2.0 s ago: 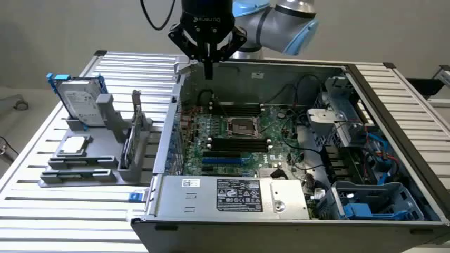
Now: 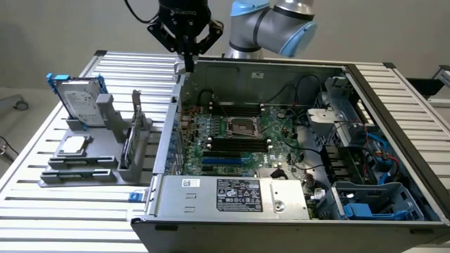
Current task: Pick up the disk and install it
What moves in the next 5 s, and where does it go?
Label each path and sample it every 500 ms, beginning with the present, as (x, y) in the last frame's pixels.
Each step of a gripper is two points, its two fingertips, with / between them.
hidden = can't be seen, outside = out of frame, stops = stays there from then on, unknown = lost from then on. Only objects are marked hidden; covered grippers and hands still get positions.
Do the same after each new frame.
gripper: (191, 74)/(191, 74) (180, 71)/(180, 71) (169, 69)/(169, 69) (159, 67)/(159, 66) (151, 64)/(150, 64) (143, 61)/(142, 61) (133, 59)/(133, 59) (124, 59)/(123, 59) (114, 58)/(114, 58) (104, 57)/(104, 57) (95, 56)/(94, 56)

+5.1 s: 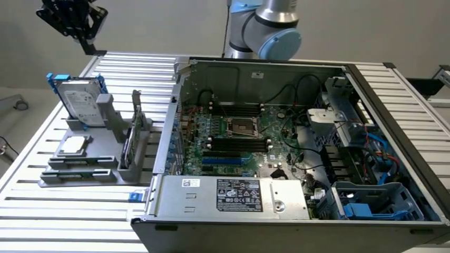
gripper: (93, 56)/(92, 56) (83, 56)/(83, 56) (73, 56)/(73, 56) (67, 56)/(67, 56) (65, 56)/(65, 56) stops

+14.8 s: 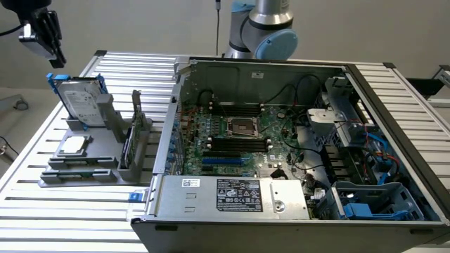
gripper: (63, 67)/(62, 70) (64, 64)/(60, 73) (65, 64)/(60, 74) (66, 66)/(60, 76) (65, 68)/(58, 78) (64, 71)/(56, 80) (65, 74)/(57, 83) (66, 77)/(59, 87) (68, 81)/(61, 90) (70, 84)/(63, 93) (71, 87)/(65, 96)

